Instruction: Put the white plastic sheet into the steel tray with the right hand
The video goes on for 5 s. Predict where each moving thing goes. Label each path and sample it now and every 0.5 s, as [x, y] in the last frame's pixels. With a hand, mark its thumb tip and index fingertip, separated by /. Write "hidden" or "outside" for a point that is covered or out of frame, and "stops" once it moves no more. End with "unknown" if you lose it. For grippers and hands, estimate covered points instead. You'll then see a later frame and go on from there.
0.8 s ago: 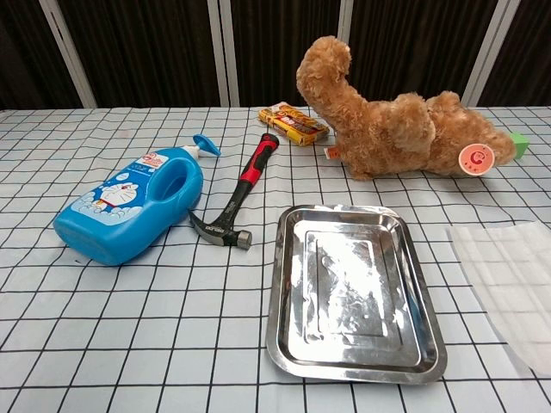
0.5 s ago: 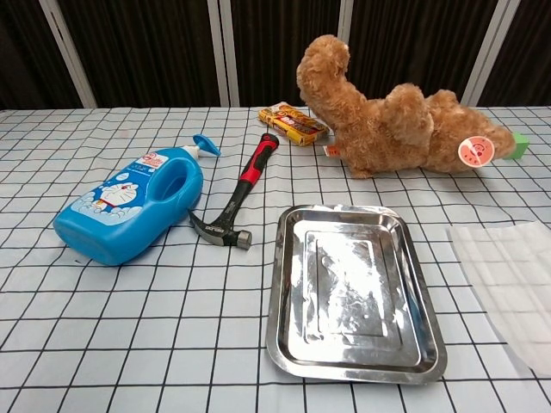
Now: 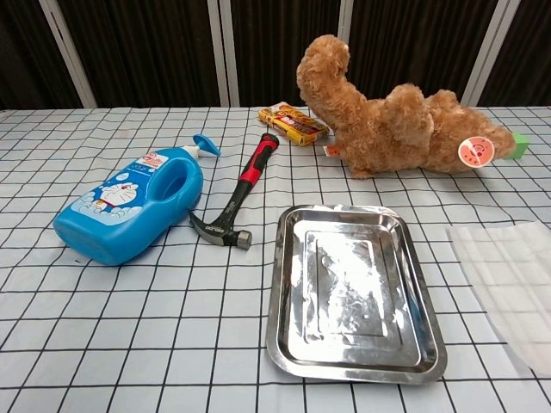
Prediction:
white plastic sheet: [519, 288] [519, 288] [519, 288] [519, 288] [512, 282] [503, 278] [476, 245] [377, 191] [370, 248] [364, 265] [353, 278]
right robot hand: outside outside outside outside outside outside [527, 226]/[533, 219] [462, 186]/[469, 174] [445, 256]/[449, 248] [440, 292]/[444, 284] [434, 298]/[415, 268]

